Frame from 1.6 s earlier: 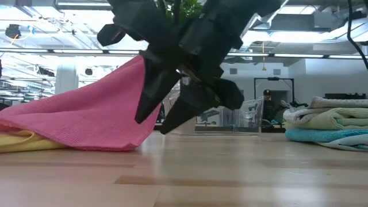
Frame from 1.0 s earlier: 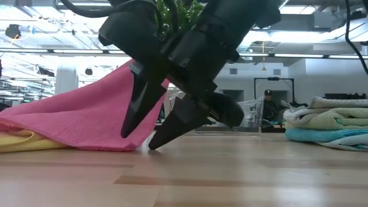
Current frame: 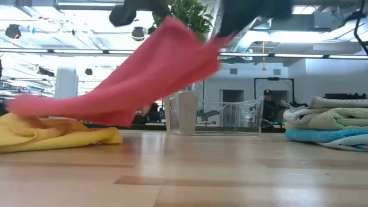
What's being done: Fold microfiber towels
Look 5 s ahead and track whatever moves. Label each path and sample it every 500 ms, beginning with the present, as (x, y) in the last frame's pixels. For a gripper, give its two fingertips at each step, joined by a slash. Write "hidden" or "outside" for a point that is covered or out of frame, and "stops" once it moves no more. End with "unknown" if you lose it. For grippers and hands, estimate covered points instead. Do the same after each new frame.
pink microfiber towel: (141, 79) (169, 77) (197, 76) (225, 74) (225, 78) (224, 82) (236, 103) (242, 120) (239, 127) (239, 132) (241, 142)
robot's left gripper: (172, 20)/(172, 20) outside (185, 5)/(185, 5) (180, 15)/(180, 15) (165, 10)/(165, 10) (103, 24)/(103, 24) (78, 45)/(78, 45) (142, 92)/(142, 92) (119, 105)/(119, 105) (130, 103)/(132, 103) (110, 104)/(124, 100)
robot's right gripper: (216, 54)/(216, 55) (276, 1)/(276, 1) (262, 12)/(262, 12) (259, 6)/(259, 6) outside outside outside (352, 76)/(352, 76) (320, 87)/(320, 87) (325, 98)/(325, 98) (309, 108)/(309, 108)

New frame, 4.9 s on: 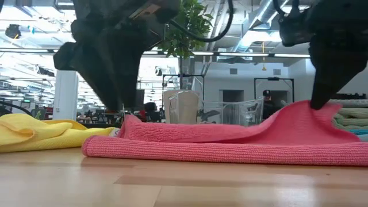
robot's left gripper: (117, 107)/(130, 102) (106, 93)/(122, 85) (93, 73)/(108, 57) (87, 126)/(102, 118) (80, 145)/(98, 138) stops
robot's right gripper: (315, 108)/(315, 108) (307, 112)/(308, 112) (260, 42)/(251, 57) (189, 92)/(185, 95) (138, 138)/(144, 133) (153, 143)/(155, 140) (153, 132)/(154, 131) (151, 129)/(154, 128) (150, 129)/(152, 129) (144, 126)/(148, 125) (144, 126)/(148, 125)

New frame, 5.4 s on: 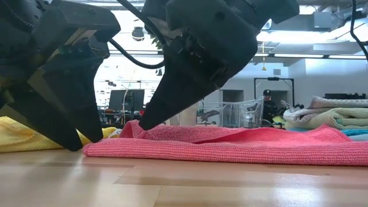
robot's left gripper: (81, 146)/(100, 138) (80, 147)/(98, 139) (79, 147)/(97, 140) (78, 147)/(97, 140) (78, 147)/(97, 140) (76, 148)/(95, 141) (99, 92)/(116, 74) (183, 77)/(200, 55) (168, 137)/(188, 121) stops
robot's right gripper: (144, 125)/(147, 124) (148, 143)/(151, 140) (154, 145)/(155, 144) (157, 133)/(158, 133) (152, 118)/(154, 118) (160, 109)/(165, 110) (274, 32)/(266, 47) outside outside outside outside

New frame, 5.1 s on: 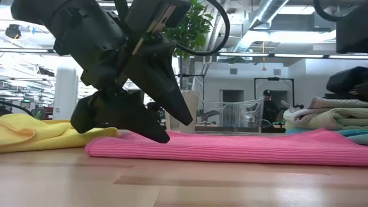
pink microfiber towel: (239, 147) (236, 145) (210, 144) (193, 144) (186, 146) (181, 151) (181, 151) (181, 151) (178, 154) stops
robot's left gripper: (169, 136)/(189, 119) (170, 134)/(190, 118) (171, 133)/(191, 116) (169, 135)/(189, 118) (167, 97)/(184, 77) (171, 54)/(187, 30) (189, 94)/(211, 67) (151, 116)/(174, 104) (131, 154)/(155, 147) (135, 150)/(159, 143) (137, 150)/(161, 142)
robot's right gripper: outside outside/(367, 121) (274, 80)/(271, 80) (210, 96)/(207, 96) (186, 80)/(183, 83) (197, 13)/(191, 29) (247, 74)/(241, 79) (248, 133)/(241, 131) (250, 145)/(243, 142) (233, 85)/(220, 92) (237, 173)/(224, 168)

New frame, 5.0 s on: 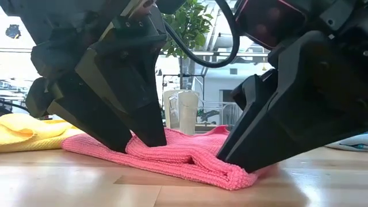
pink microfiber towel: (178, 155) (189, 157) (189, 157) (189, 157) (184, 157) (205, 156) (211, 153) (226, 145) (247, 150) (266, 154) (274, 153)
robot's left gripper: (137, 150)/(161, 142) (155, 62)/(176, 46) (41, 124)/(64, 118) (54, 139)/(76, 137) (56, 151)/(70, 151) (112, 125)/(112, 125) (173, 74)/(173, 74) (203, 23)/(203, 22) (238, 67)/(238, 67) (273, 59)/(273, 59) (326, 107)/(333, 102)
robot's right gripper: (237, 173)/(224, 168) (246, 120)/(230, 125) (277, 100)/(258, 106) (272, 94)/(255, 101) (271, 91)/(254, 98) (271, 80)/(255, 90) (278, 102)/(266, 106) (246, 149)/(240, 146) (250, 133)/(243, 132) (280, 77)/(271, 82) (267, 67)/(260, 74)

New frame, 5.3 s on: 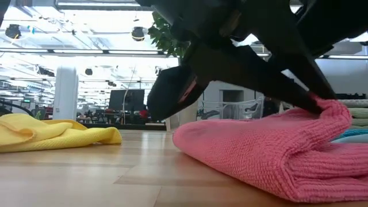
pink microfiber towel: (279, 153) (282, 154) (293, 156) (311, 159) (317, 160) (319, 163) (324, 156) stops
robot's left gripper: (325, 99)/(332, 94) (365, 71)/outside (318, 19)/outside (237, 110)/(268, 93) (252, 150)/(285, 137) (253, 154)/(286, 142) (255, 116)/(281, 99) (242, 125)/(267, 110) (243, 90)/(277, 57) (231, 103)/(277, 63) (214, 155)/(272, 115)
robot's right gripper: (273, 62)/(263, 70) (286, 87)/(274, 92) outside/(339, 166) outside outside/(334, 48) outside outside outside outside outside (345, 128)/(359, 146)

